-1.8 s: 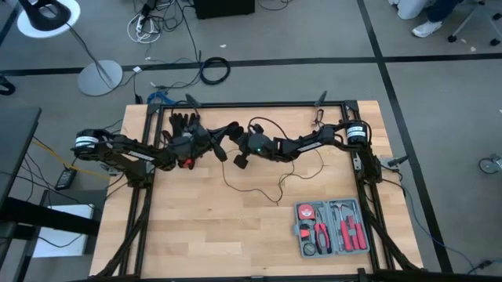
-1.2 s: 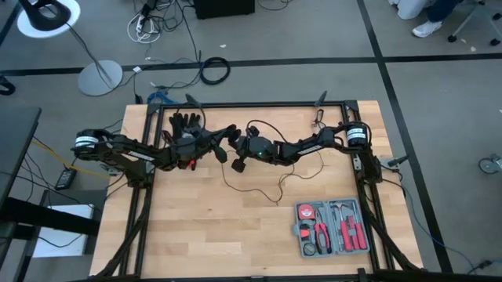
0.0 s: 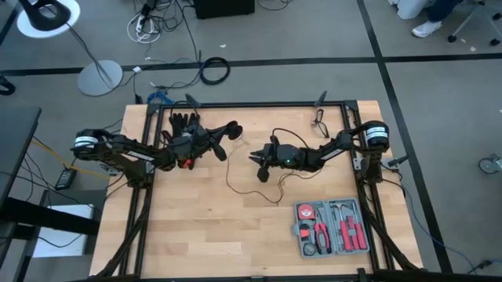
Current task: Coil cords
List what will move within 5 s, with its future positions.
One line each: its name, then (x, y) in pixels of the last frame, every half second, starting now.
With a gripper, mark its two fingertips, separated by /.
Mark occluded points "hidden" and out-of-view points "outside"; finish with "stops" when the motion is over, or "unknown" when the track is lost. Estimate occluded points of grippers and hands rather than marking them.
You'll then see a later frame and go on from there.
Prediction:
black wire spool: (234, 131) (235, 130) (235, 130) (235, 130) (238, 129) (240, 131) (241, 136) (242, 136) (244, 133) stops
robot's left gripper: (227, 127)/(227, 127) (227, 126)/(227, 126) (227, 126)/(227, 126) (227, 126)/(227, 126) (227, 124)/(227, 124) (234, 127)/(234, 127) (236, 132)/(236, 132) (236, 134)/(236, 134) (237, 129)/(237, 129) stops
robot's right gripper: (249, 157)/(250, 154) (243, 145)/(246, 138) (236, 149)/(237, 142) (237, 144)/(238, 140) (236, 143)/(236, 143) (230, 147)/(230, 147) (235, 150)/(235, 150) (239, 156)/(239, 156) (239, 147)/(239, 147) (236, 144)/(236, 144) (241, 142)/(241, 142)

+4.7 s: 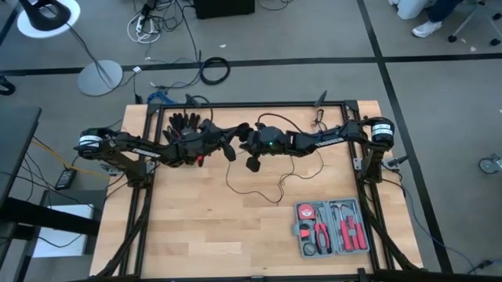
robot's right gripper: (240, 147)/(240, 147) (240, 141)/(240, 141) (236, 139)/(236, 139) (235, 140)/(235, 140) (244, 137)/(244, 137) (250, 136)/(250, 136) (259, 141)/(259, 141) (279, 142)/(279, 142) (258, 142)/(259, 141) (246, 143)/(247, 139) (244, 140)/(246, 136)

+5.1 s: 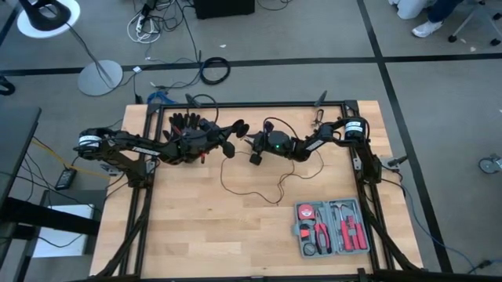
robot's right gripper: (245, 140)/(246, 136) (243, 142)/(243, 142) (231, 146)/(231, 146) (232, 151)/(232, 151) (231, 157)/(231, 157) (231, 158)/(231, 158) (229, 151)/(229, 151) (232, 154)/(232, 154) (232, 147)/(232, 147) (232, 150)/(232, 150) (236, 150)/(236, 150)

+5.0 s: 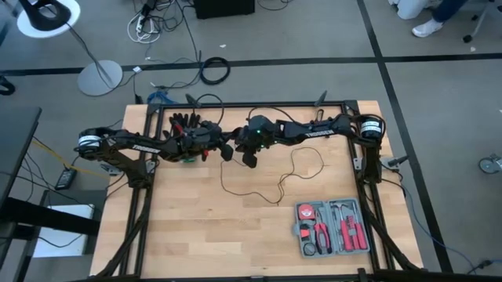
black wire spool: (241, 134) (242, 132) (242, 130) (241, 127) (240, 127) (239, 128) (239, 131) (241, 134) (241, 134) (239, 132) (229, 126)
robot's left gripper: (234, 133)/(234, 133) (236, 131)/(236, 131) (238, 129)/(238, 129) (237, 130)/(237, 130) (234, 130)/(234, 130) (234, 131)/(234, 131) (233, 133)/(233, 133) (235, 136)/(235, 136) (237, 137)/(237, 137) (235, 133)/(235, 133) (224, 128)/(224, 128)
robot's right gripper: (236, 150)/(236, 150) (243, 151)/(243, 150) (245, 148)/(245, 148) (238, 142)/(238, 142) (237, 143)/(237, 143) (236, 142)/(236, 142) (237, 139)/(237, 139) (249, 130)/(249, 129) (255, 138)/(256, 137) (258, 153)/(259, 150) (262, 168)/(263, 165)

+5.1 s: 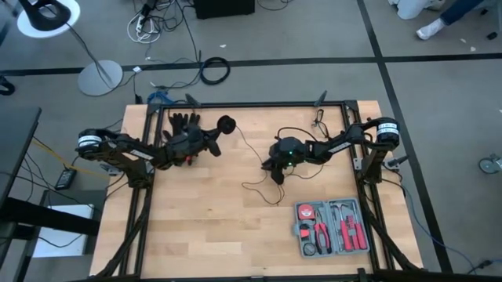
black wire spool: (227, 125) (219, 124) (220, 123) (220, 123) (220, 123) (223, 125) (223, 125) (226, 122) (230, 120) (231, 128) (234, 137)
robot's left gripper: (222, 128)/(222, 128) (215, 128)/(215, 128) (215, 128)/(215, 128) (216, 127)/(216, 127) (217, 128)/(217, 128) (218, 129)/(218, 129) (218, 128)/(218, 128) (219, 128)/(219, 128) (223, 123)/(223, 123) (224, 128)/(224, 128) (227, 138)/(227, 138)
robot's right gripper: (261, 168)/(262, 165) (260, 166)/(261, 163) (256, 158)/(257, 155) (254, 139)/(255, 136) (236, 143)/(239, 136) (235, 143)/(238, 135) (238, 140)/(238, 138) (234, 148)/(234, 148) (226, 154)/(226, 154) (224, 161)/(224, 161) (232, 152)/(232, 152)

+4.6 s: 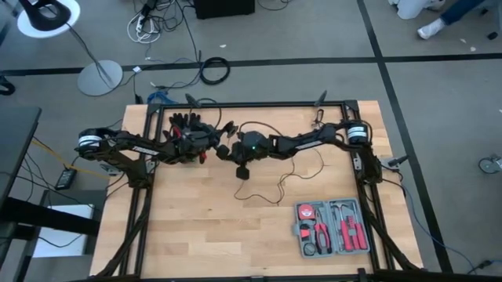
black wire spool: (231, 129) (235, 139) (236, 145) (237, 145) (237, 144) (235, 142) (233, 140) (235, 141) (226, 135) stops
thin dark wire: (272, 172) (275, 172) (275, 173) (275, 173) (276, 172) (278, 171) (280, 170) (278, 172) (282, 168) stops
robot's left gripper: (224, 130)/(224, 130) (228, 139)/(228, 139) (231, 144)/(231, 144) (236, 143)/(236, 143) (235, 142)/(235, 142) (234, 144)/(234, 144) (229, 141)/(229, 141) (228, 140)/(228, 140) (220, 135)/(220, 135) (215, 136)/(215, 136) (215, 135)/(215, 135)
robot's right gripper: (225, 159)/(225, 159) (232, 154)/(232, 154) (230, 155)/(230, 155) (229, 153)/(229, 153) (227, 151)/(227, 151) (231, 140)/(231, 140) (250, 137)/(250, 137) (237, 147)/(237, 146) (241, 148)/(242, 144) (262, 147)/(264, 143) (248, 147)/(250, 142)

